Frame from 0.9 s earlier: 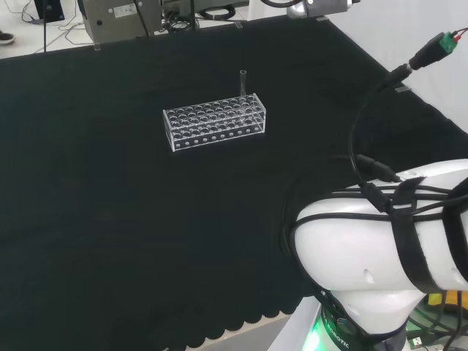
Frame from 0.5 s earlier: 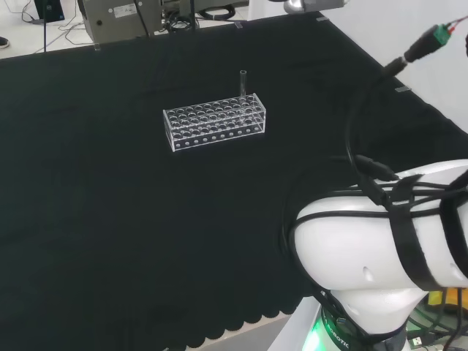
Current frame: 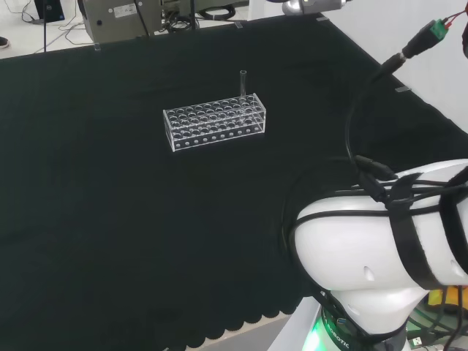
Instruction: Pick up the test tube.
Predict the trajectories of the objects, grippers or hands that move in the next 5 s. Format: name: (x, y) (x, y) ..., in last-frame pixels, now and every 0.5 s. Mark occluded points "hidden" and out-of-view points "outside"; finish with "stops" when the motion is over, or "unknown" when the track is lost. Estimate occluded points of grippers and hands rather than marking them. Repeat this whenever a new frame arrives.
robot's hand: outside outside (224, 5) (220, 18) (224, 36) (235, 53) (238, 63) (238, 71) (238, 77) (236, 76) (237, 81)

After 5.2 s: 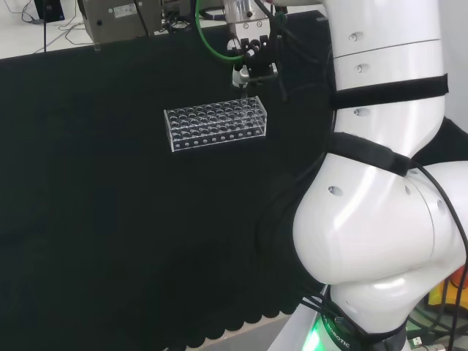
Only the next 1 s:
clear glass test tube: (244, 99) (244, 94) (245, 88)
robot's hand: (238, 82) (237, 76) (238, 70)

